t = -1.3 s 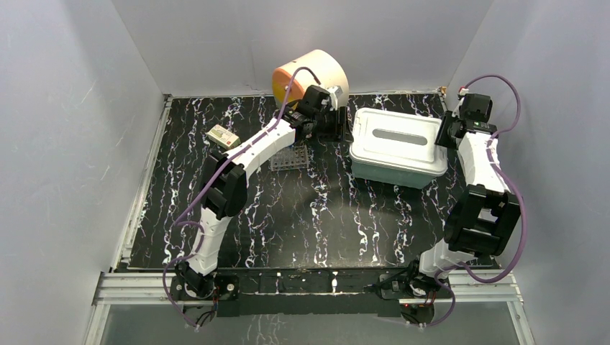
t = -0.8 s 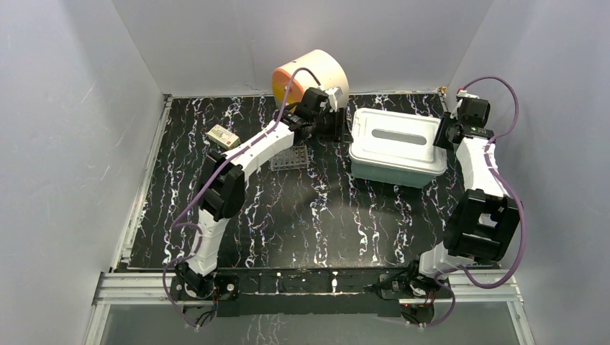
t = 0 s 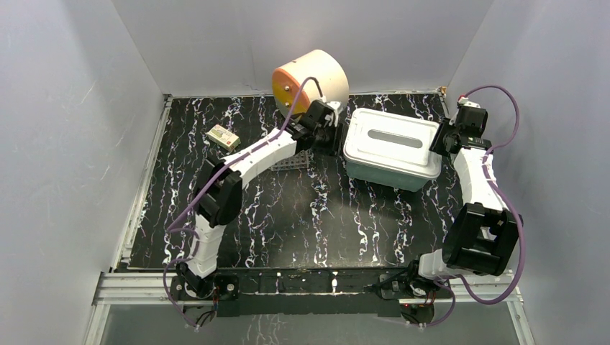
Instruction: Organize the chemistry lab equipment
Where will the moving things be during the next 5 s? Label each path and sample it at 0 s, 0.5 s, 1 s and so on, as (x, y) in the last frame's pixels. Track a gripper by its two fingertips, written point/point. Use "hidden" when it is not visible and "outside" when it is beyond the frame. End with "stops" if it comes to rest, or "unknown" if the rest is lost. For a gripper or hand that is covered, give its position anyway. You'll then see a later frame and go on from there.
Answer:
robot's left gripper: (334, 153)/(343, 154) (339, 138)/(352, 140) (343, 149)/(347, 150) (341, 152)/(345, 152) (341, 146)/(348, 148) (336, 143)/(349, 145) (336, 144)/(349, 146) (340, 149)/(345, 150) (337, 148)/(344, 149) (337, 132)/(348, 133) (286, 133)/(314, 135)
robot's right gripper: (432, 146)/(443, 150) (431, 146)/(443, 150) (429, 146)/(440, 150) (429, 146)/(438, 150) (429, 144)/(439, 148) (431, 139)/(444, 144) (428, 152)/(440, 157) (429, 162)/(436, 165) (429, 161)/(436, 164) (435, 144)/(445, 149) (434, 136)/(460, 145)

